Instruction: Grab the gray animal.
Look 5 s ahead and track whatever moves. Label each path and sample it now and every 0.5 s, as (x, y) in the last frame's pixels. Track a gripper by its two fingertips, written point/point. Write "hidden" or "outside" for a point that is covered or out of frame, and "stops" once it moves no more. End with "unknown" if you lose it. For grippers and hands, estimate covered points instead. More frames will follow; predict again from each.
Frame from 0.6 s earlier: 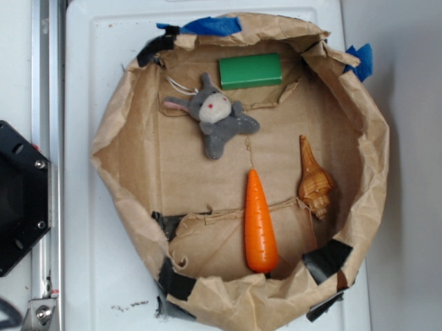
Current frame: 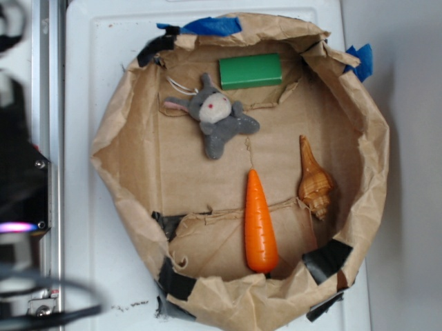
robot's right gripper: (29, 135)/(32, 250) (162, 113)/(161, 216) (180, 122)/(129, 212) (182, 121)/(131, 211) (222, 116)/(183, 184) (240, 126)/(195, 176) (243, 131)/(196, 174) (244, 132)/(197, 174) (240, 133)/(192, 170) (238, 120)/(190, 157) (232, 118)/(184, 159)

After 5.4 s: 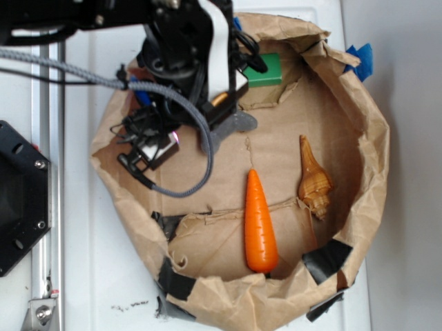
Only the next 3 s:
robot's right gripper: (224, 109)/(173, 153) (241, 90)/(193, 135) (240, 93)/(196, 135) (235, 111)/(192, 149) (231, 116)/(198, 147) (222, 114)/(192, 154) (207, 100)/(203, 162)

